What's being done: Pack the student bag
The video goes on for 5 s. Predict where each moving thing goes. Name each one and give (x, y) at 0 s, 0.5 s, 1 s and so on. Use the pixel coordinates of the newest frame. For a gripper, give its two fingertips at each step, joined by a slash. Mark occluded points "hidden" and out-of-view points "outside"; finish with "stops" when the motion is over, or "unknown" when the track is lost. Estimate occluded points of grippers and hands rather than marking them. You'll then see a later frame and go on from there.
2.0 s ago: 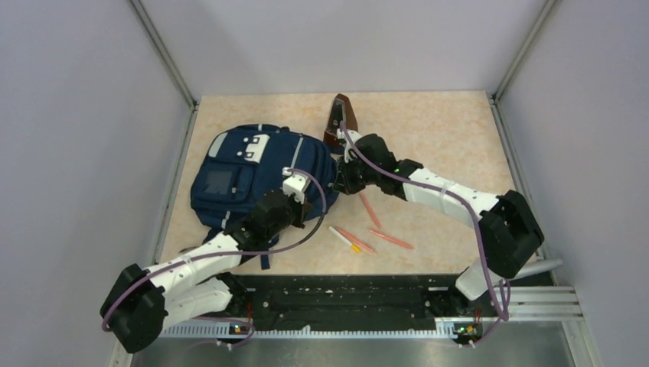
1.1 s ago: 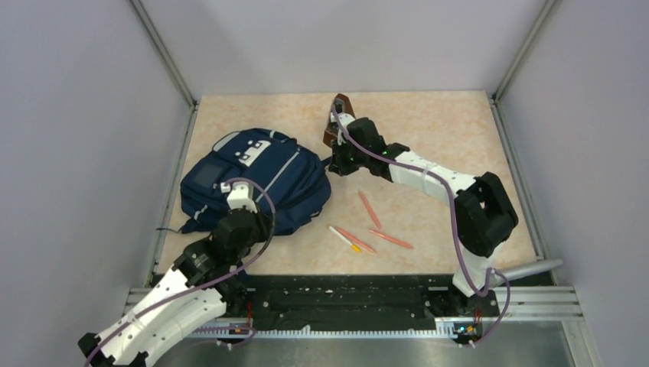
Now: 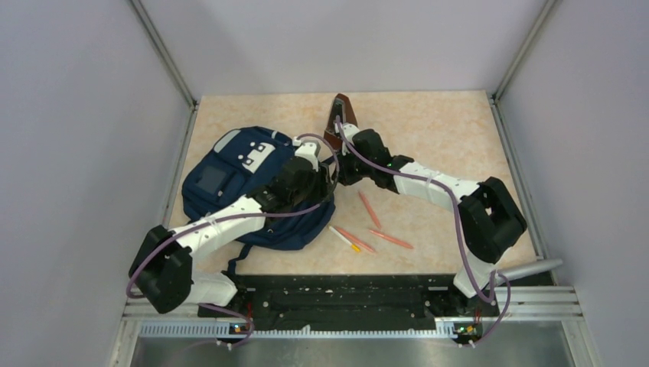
navy blue backpack: (259, 189) (256, 191) (254, 194) (251, 197) (240, 202) (235, 200) (247, 199) (250, 199) stops
robot's left gripper: (314, 185)/(330, 187) (317, 188)/(326, 189) (319, 192)/(319, 192) (299, 208)/(299, 208) (268, 214)/(268, 214) (257, 214)/(257, 214) (301, 196)/(301, 196) (293, 177)/(318, 179) (269, 185)/(294, 186) (276, 191)/(301, 198) (289, 195)/(290, 195)
robot's right gripper: (333, 177)/(333, 177) (333, 177)/(333, 177) (334, 179)/(334, 179) (322, 179)/(322, 179) (308, 171)/(308, 171) (297, 167)/(297, 167) (322, 158)/(341, 152) (337, 159)/(357, 152) (323, 163)/(341, 159) (316, 161)/(331, 163) (303, 162)/(315, 167)

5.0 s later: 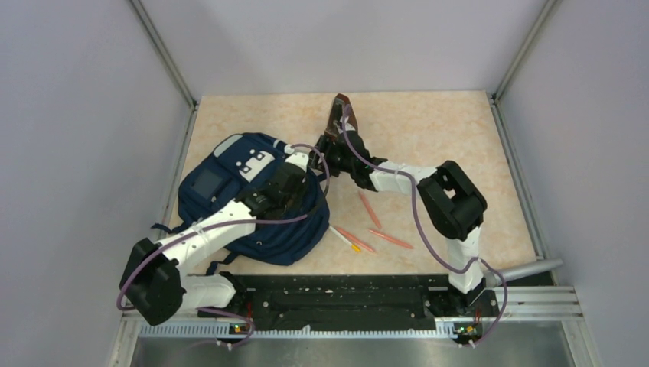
navy blue backpack: (253, 199) (253, 200) (252, 203) (245, 210) (244, 211) (244, 211) (241, 211) (242, 210) (246, 205) stops
robot's left gripper: (290, 195)/(290, 195) (287, 195)/(287, 195) (278, 197)/(278, 197) (265, 207)/(265, 207) (264, 207)/(264, 207) (264, 206)/(264, 206) (263, 205)/(263, 205) (267, 201)/(267, 201) (274, 192)/(274, 192) (280, 183)/(280, 183) (282, 185)/(282, 185)
robot's right gripper: (301, 162)/(314, 166) (295, 161)/(305, 164) (303, 169)/(316, 166) (307, 186)/(313, 174) (288, 193)/(291, 181) (288, 195)/(290, 186) (287, 189)/(287, 189) (294, 181)/(294, 181) (299, 194)/(299, 194) (305, 198)/(307, 196) (303, 183)/(311, 174)

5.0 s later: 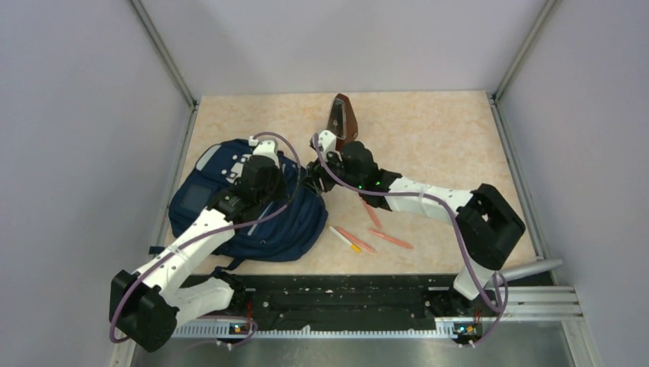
robot's left gripper: (282, 186)/(282, 186) (282, 186)/(282, 186) (281, 186)/(281, 186) (284, 187)/(284, 187) (279, 186)/(292, 185) (272, 194)/(284, 193) (257, 197)/(272, 195) (272, 196)/(275, 196) (275, 196)/(275, 196) (275, 194)/(275, 194) (266, 194)/(283, 193)
robot's right gripper: (300, 182)/(308, 172) (292, 181)/(299, 171) (296, 174)/(296, 174) (302, 183)/(302, 183) (301, 191)/(301, 191) (302, 188)/(302, 188) (300, 192)/(300, 192) (299, 196)/(299, 196) (293, 220)/(293, 220) (280, 237)/(280, 237) (278, 238)/(278, 238)

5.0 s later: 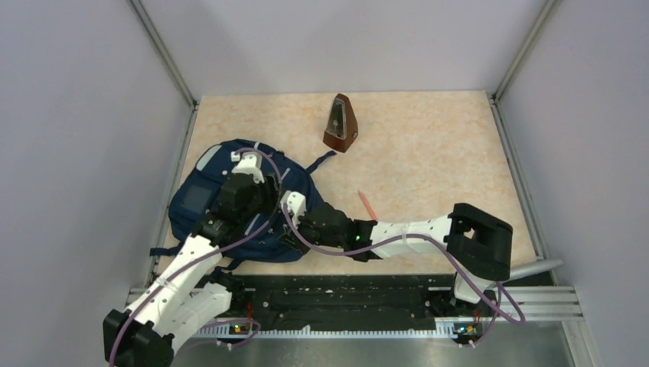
robot's left gripper: (266, 195)/(284, 194) (267, 205)/(287, 204) (283, 201)/(283, 201) (291, 187)/(291, 187) (287, 183)/(287, 183) (277, 180)/(277, 180) (259, 176)/(259, 176) stops
robot's right gripper: (278, 238)/(278, 238) (281, 240)/(281, 240) (286, 234)/(286, 234) (286, 232)/(286, 232) (265, 232)/(265, 232) (268, 222)/(282, 200) (345, 184)/(364, 174) (366, 211)/(376, 207) (369, 215)/(376, 212) stops

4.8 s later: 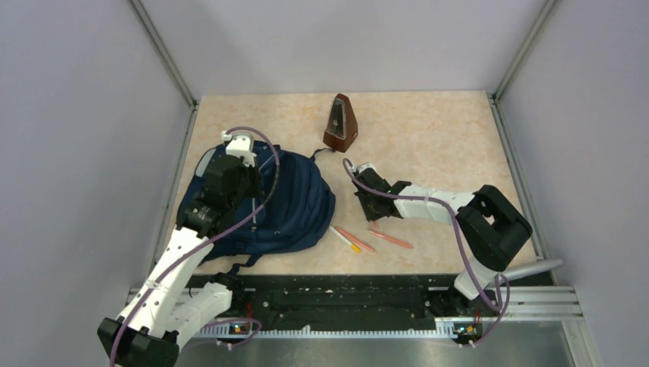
orange pen: (370, 210) (347, 190) (301, 192) (285, 187) (271, 183) hidden hidden hidden hidden hidden hidden
robot's right gripper: (371, 214)/(371, 214) (349, 196)/(349, 196) (302, 198)/(302, 198) (287, 192)/(287, 192) (270, 186)/(270, 186) (262, 184)/(270, 185) (280, 183)/(290, 181) (333, 197)/(341, 195) (352, 249)/(359, 245) (356, 253)/(362, 250) (350, 249)/(355, 245)

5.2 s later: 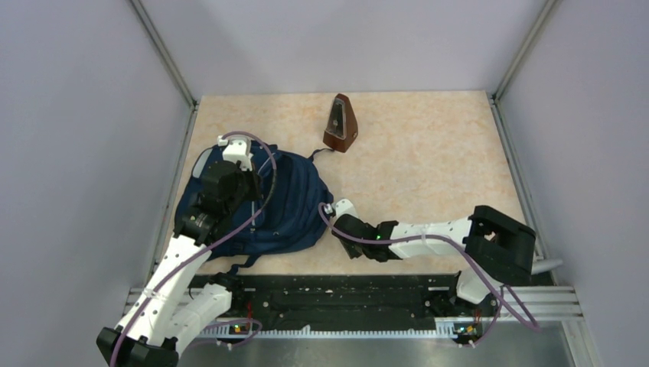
white marker with yellow cap: hidden hidden (354, 232) (324, 208) (288, 195) (272, 192) hidden hidden hidden hidden hidden
robot's right gripper: (347, 246)/(351, 243) (349, 243)/(350, 242) (360, 240)/(361, 239) (327, 217)/(328, 216) (290, 199)/(291, 199) (269, 198)/(270, 198) (262, 199)/(270, 199) (292, 189)/(301, 187) (358, 228)/(366, 225) (361, 244)/(368, 239) (357, 240)/(362, 236)

